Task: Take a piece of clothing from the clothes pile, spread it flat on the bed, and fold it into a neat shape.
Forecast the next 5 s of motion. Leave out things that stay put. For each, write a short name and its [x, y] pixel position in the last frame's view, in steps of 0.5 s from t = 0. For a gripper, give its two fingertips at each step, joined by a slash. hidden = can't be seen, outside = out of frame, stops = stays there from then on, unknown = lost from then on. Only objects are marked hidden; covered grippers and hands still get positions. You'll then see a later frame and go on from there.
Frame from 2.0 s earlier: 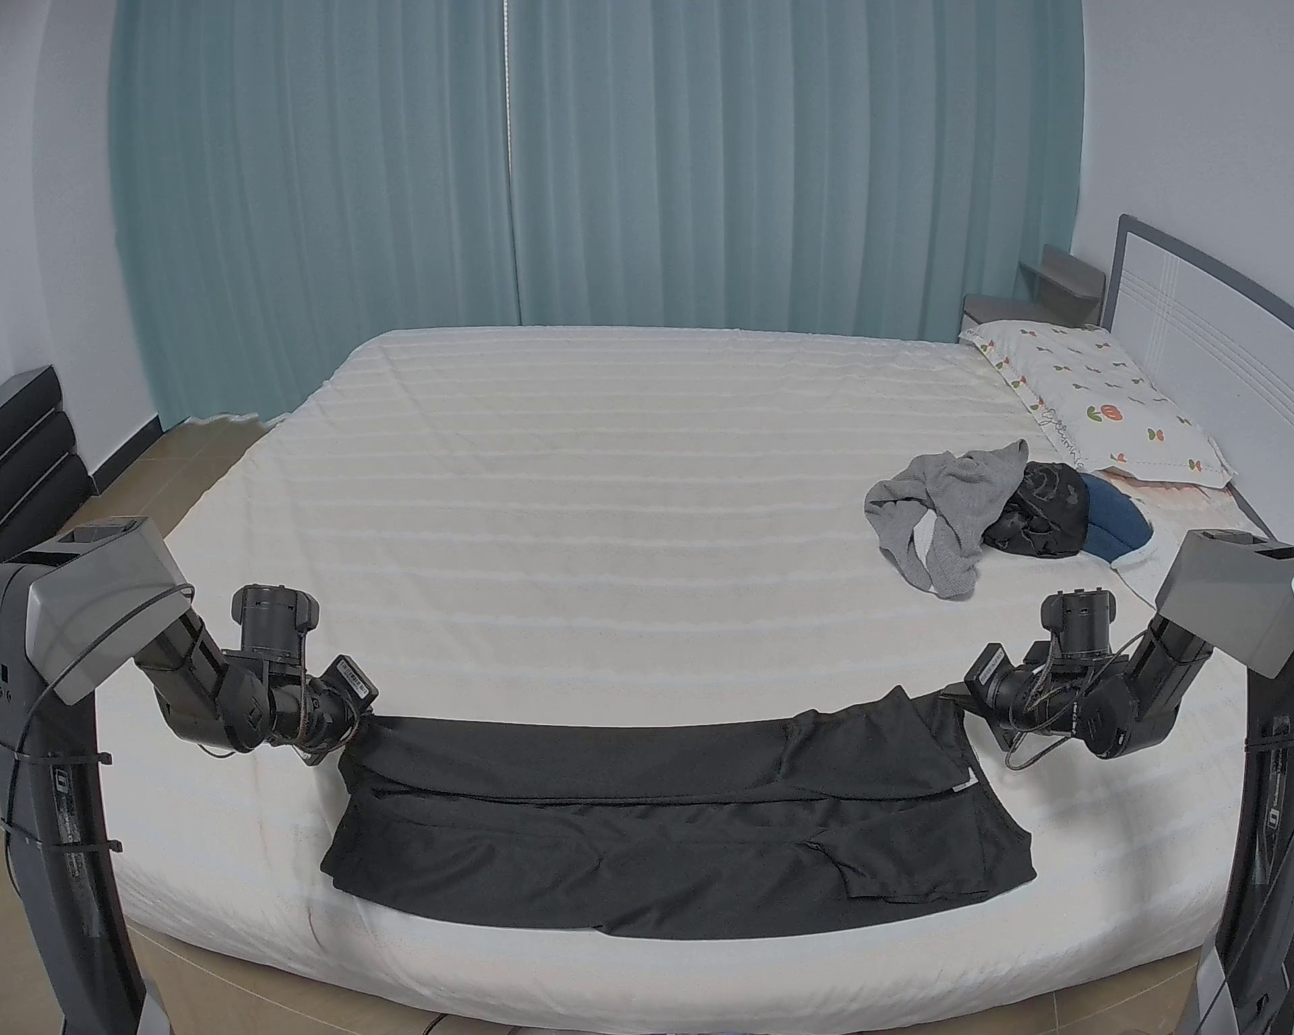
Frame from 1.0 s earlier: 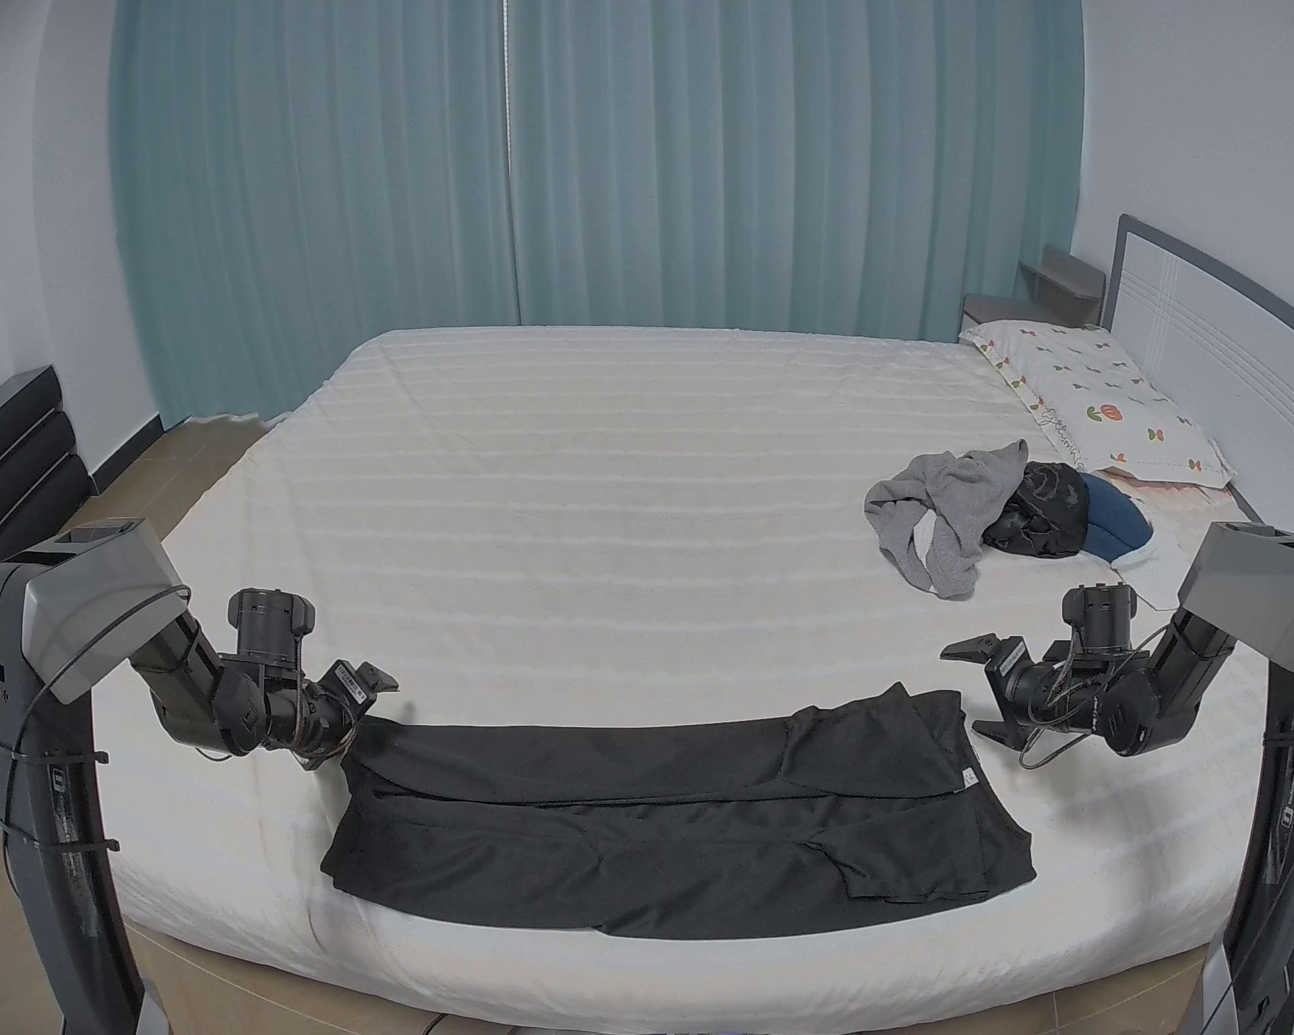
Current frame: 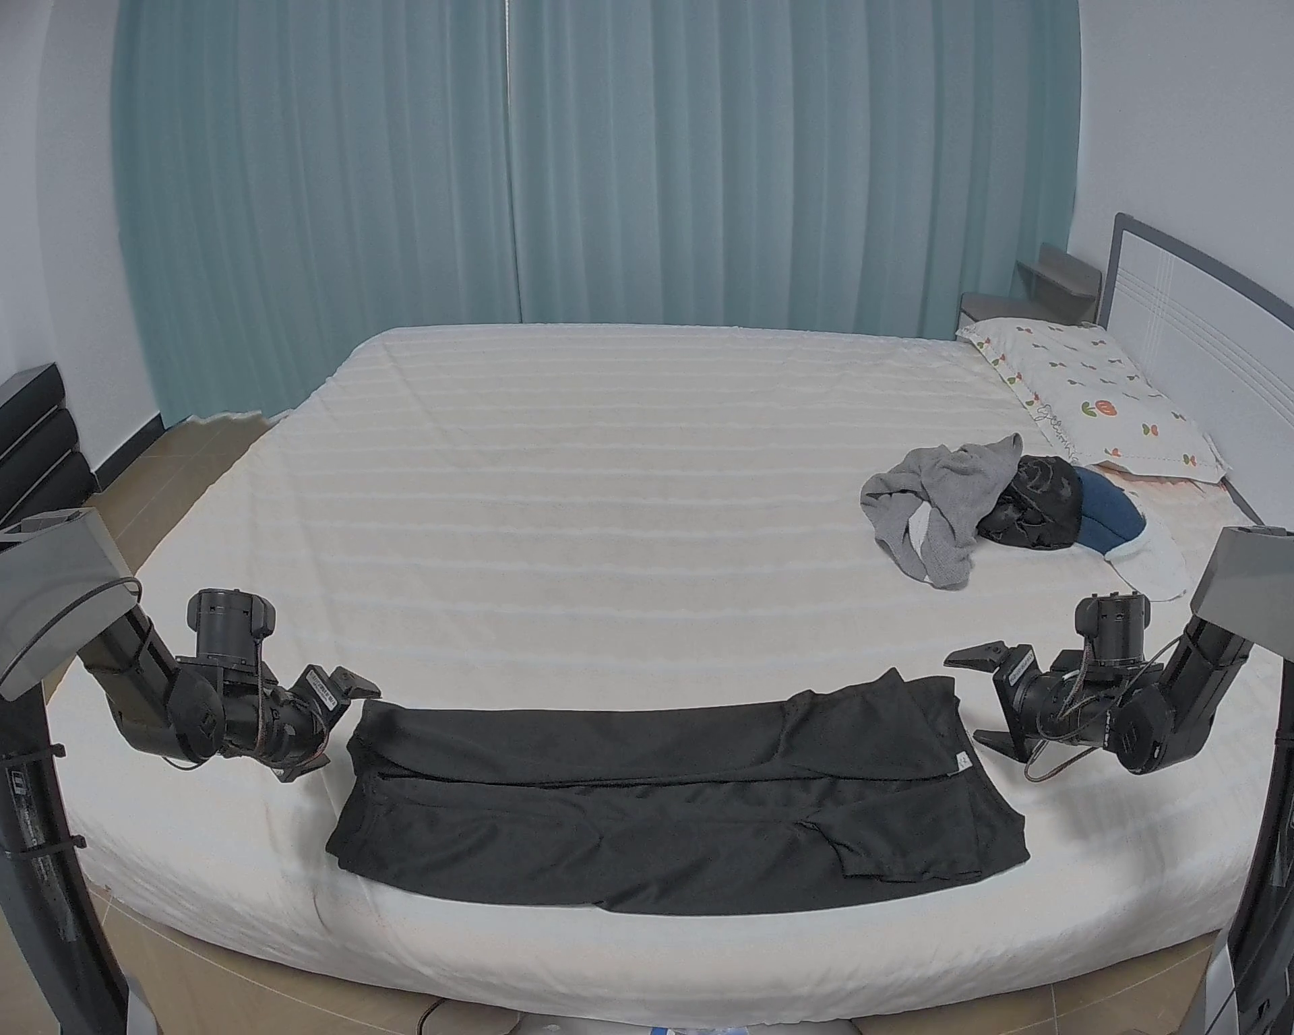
black garment: [679, 799] [677, 758] stops
robot's left gripper: [328, 758]/[377, 695] [330, 790]/[383, 729] [362, 797]/[376, 786] [345, 821]/[349, 819] [316, 824]/[372, 790] [318, 758]/[375, 699] [353, 762]/[411, 710] [371, 749]/[374, 746] stops
robot's right gripper: [952, 653]/[979, 724] [954, 652]/[980, 723] [954, 651]/[981, 723] [955, 650]/[981, 722] [954, 651]/[981, 722] [950, 652]/[977, 723] [947, 654]/[975, 725] [947, 655]/[975, 726] [939, 675]/[974, 737] [925, 697]/[968, 745] [920, 718]/[957, 751]

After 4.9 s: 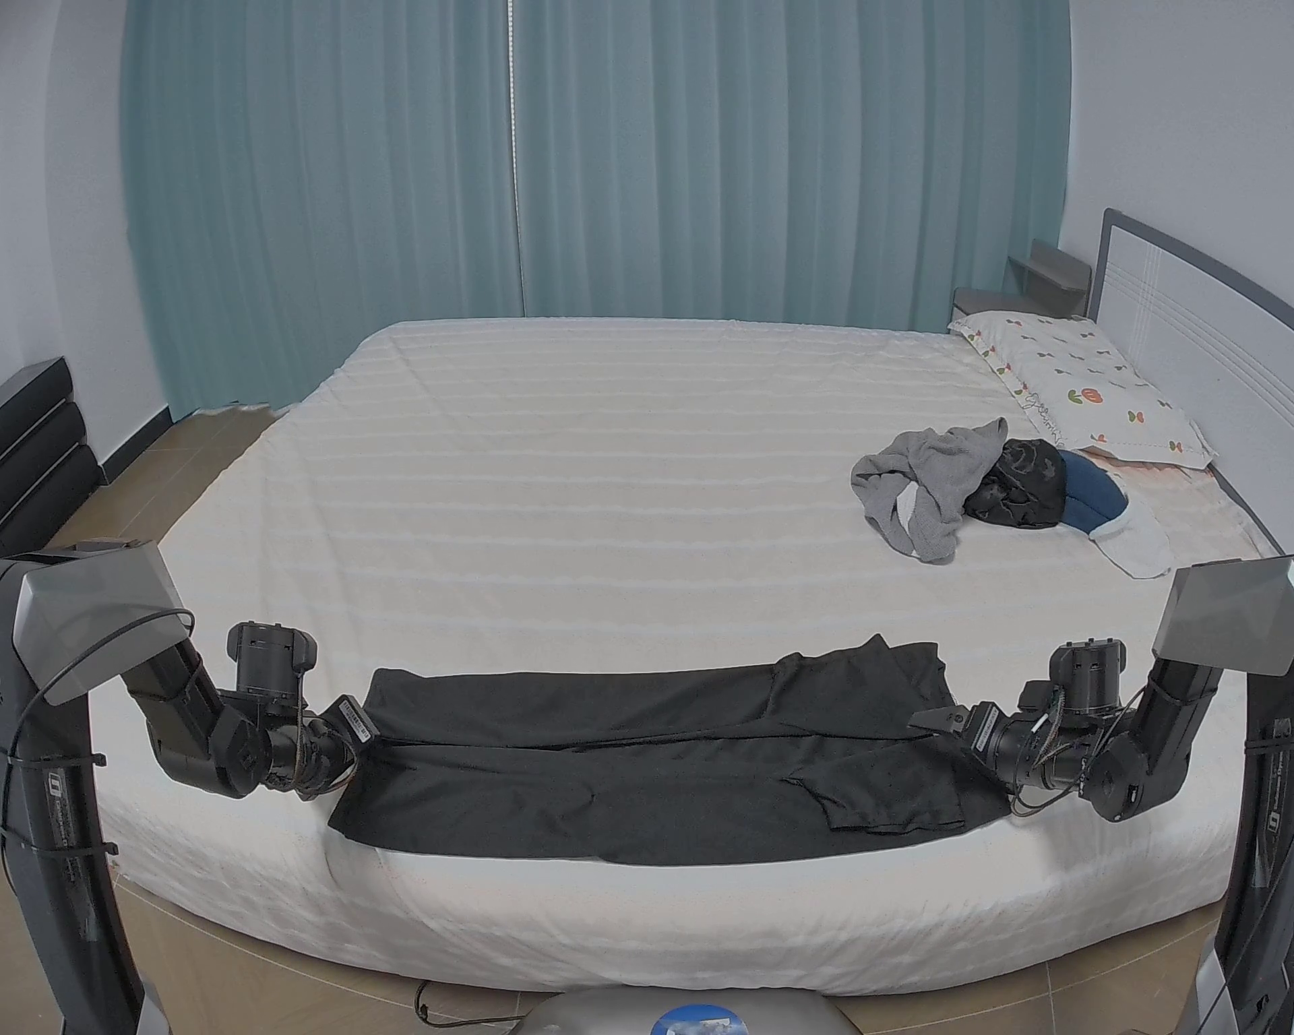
robot's left gripper: [365, 749]/[368, 746] [365, 745]/[368, 742] [358, 743]/[361, 740] [349, 755]/[372, 734] [305, 746]/[358, 688] [346, 740]/[399, 680] [368, 721]/[372, 717] [365, 721]/[368, 718] [364, 728]/[367, 724] [360, 736]/[367, 729] [318, 742]/[368, 681]
robot's right gripper: [916, 714]/[961, 754] [942, 731]/[945, 733] [955, 718]/[957, 721] [948, 717]/[957, 728] [947, 668]/[983, 723] [951, 645]/[983, 705] [921, 649]/[954, 707] [918, 672]/[934, 697] [940, 686]/[941, 689] [950, 690]/[952, 693] [946, 655]/[978, 715]

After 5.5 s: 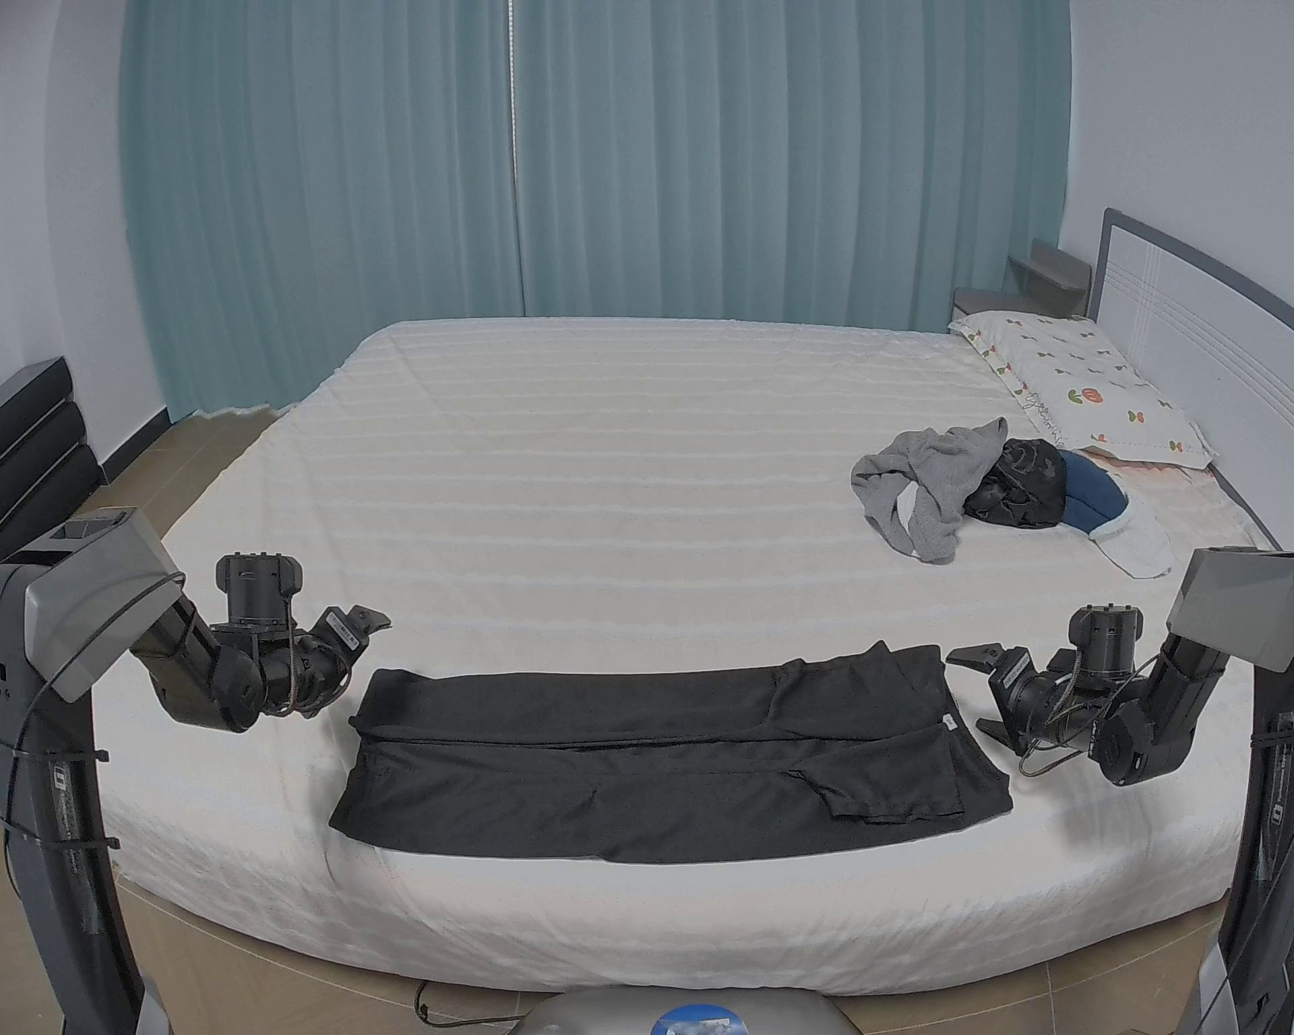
robot's left gripper: [348, 682]/[395, 623] [361, 691]/[411, 638] [362, 694]/[411, 642] [371, 679]/[374, 676] [363, 686]/[373, 674] [358, 719]/[408, 667] [358, 737]/[418, 704] [374, 738]/[405, 723] [384, 731]/[388, 728] [382, 726]/[387, 723] [384, 714]/[389, 712]

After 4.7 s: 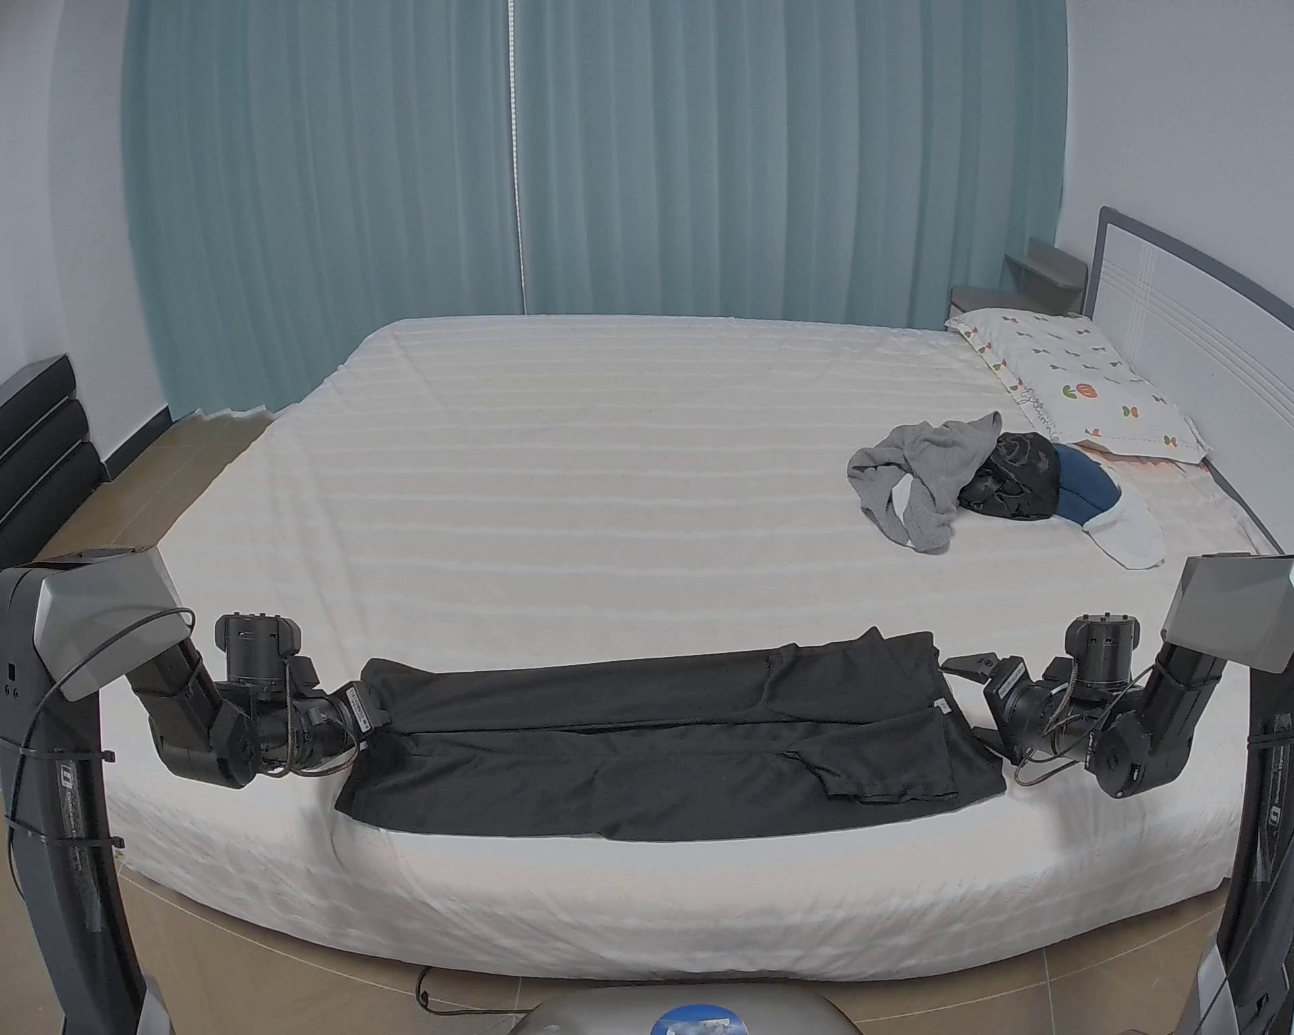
black garment: [671, 742] [671, 732] [659, 732] [609, 728] [565, 728] [522, 728] [493, 734] [489, 741] [489, 742] [491, 742] [563, 743]
robot's left gripper: [384, 722]/[388, 720] [388, 706]/[392, 703] [398, 693]/[402, 689] [408, 675]/[412, 671] [450, 664]/[455, 660] [533, 635]/[539, 631] [573, 654]/[580, 649] [543, 690]/[620, 638] [490, 709]/[559, 644] [429, 738]/[477, 658] [406, 743]/[452, 662]

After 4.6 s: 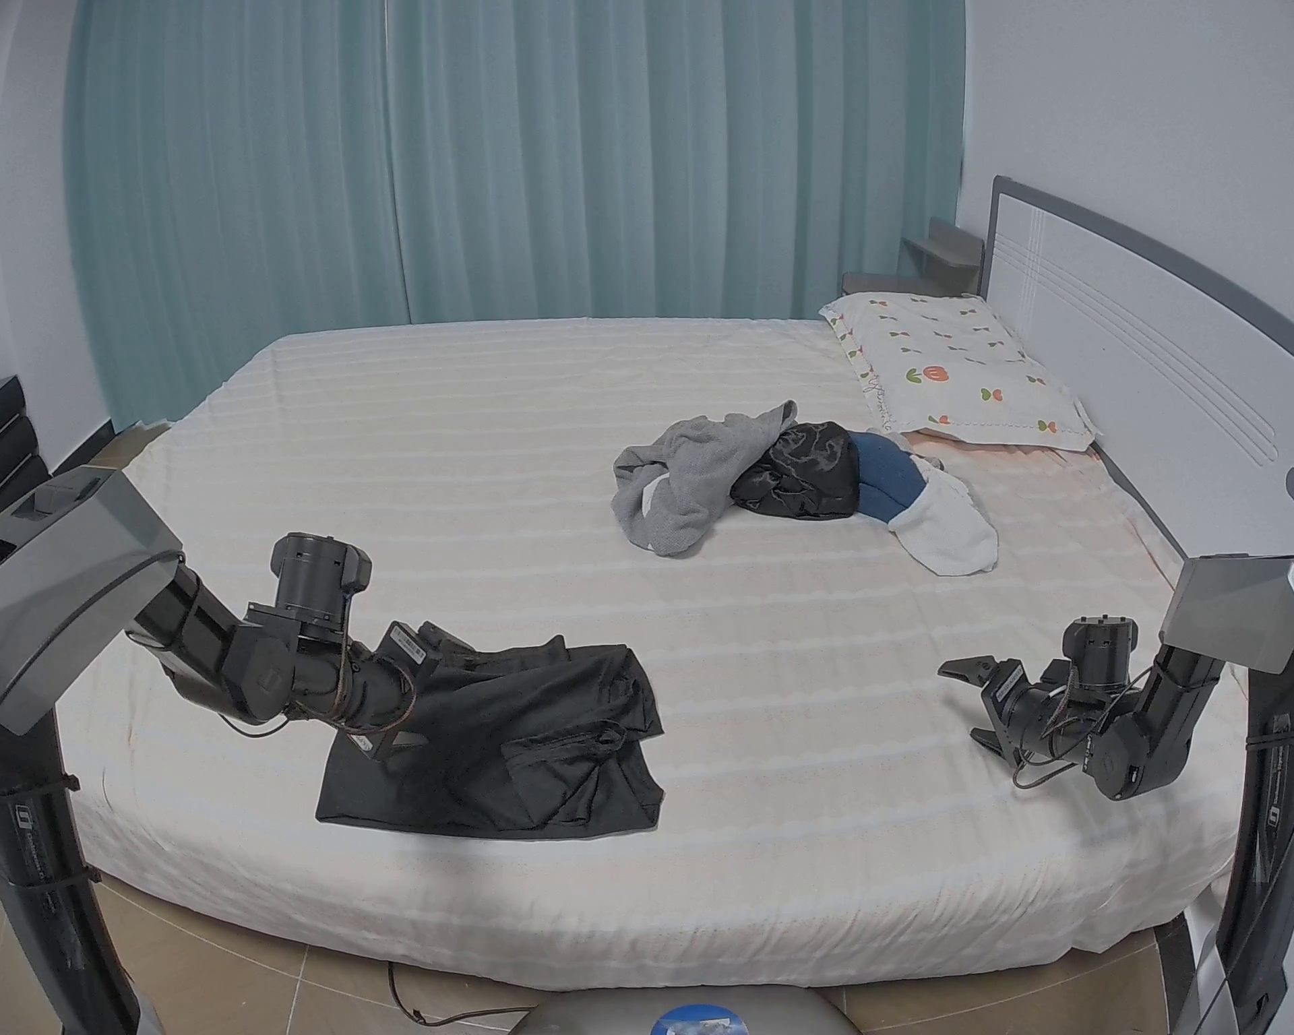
black garment: [491, 742] [581, 743] [670, 745] [731, 751] [742, 758] stops
robot's right gripper: [943, 664]/[972, 727] [913, 675]/[951, 735] [804, 713]/[878, 750] [775, 723]/[863, 735] [793, 742]/[883, 744] [865, 757]/[953, 762] [925, 772]/[1005, 786] [903, 742]/[971, 774] [885, 762]/[908, 773] [927, 779]/[931, 780] [918, 766]/[963, 783]

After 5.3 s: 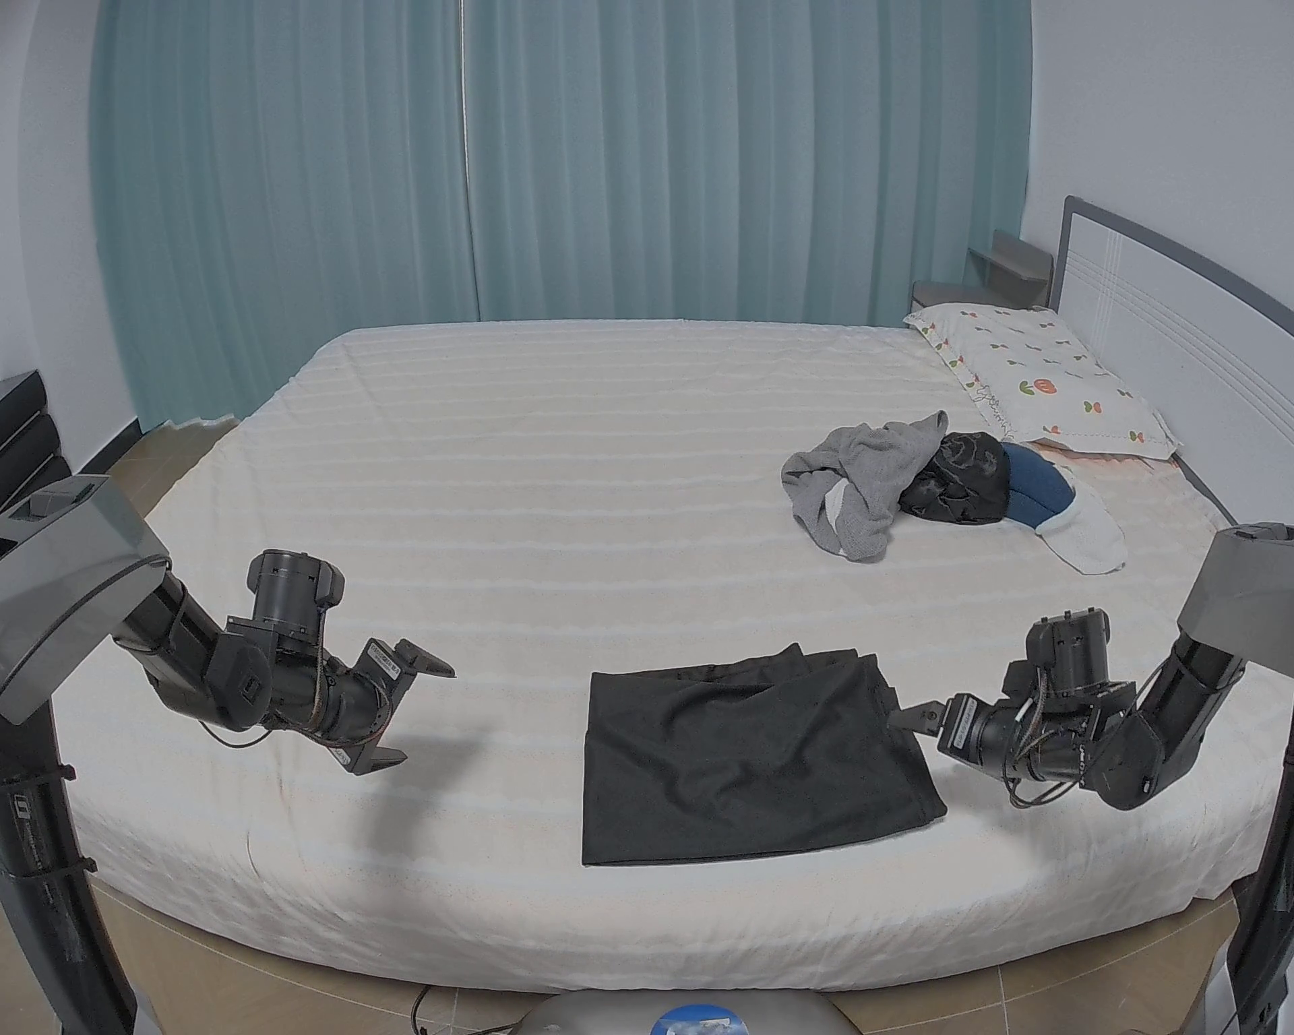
black garment: [752, 758] [753, 758] [753, 758] [754, 758] [753, 749] [753, 739] [752, 730] [700, 732] [646, 742] [643, 769] [643, 770]
robot's left gripper: [406, 755]/[451, 675] [406, 755]/[452, 676] [406, 754]/[452, 675] [407, 756]/[453, 678] [411, 758]/[457, 680] [418, 764]/[466, 686] [425, 757]/[473, 677] [429, 751]/[478, 672] [430, 738]/[475, 655] [438, 729]/[498, 665] [479, 704]/[527, 662]
robot's right gripper: [892, 701]/[955, 735] [846, 627]/[902, 668] [862, 647]/[868, 651] [884, 639]/[886, 641] [866, 616]/[913, 668] [879, 614]/[919, 680] [872, 620]/[912, 686] [870, 624]/[909, 690] [843, 634]/[886, 697] [810, 636]/[857, 694] [785, 635]/[838, 683]

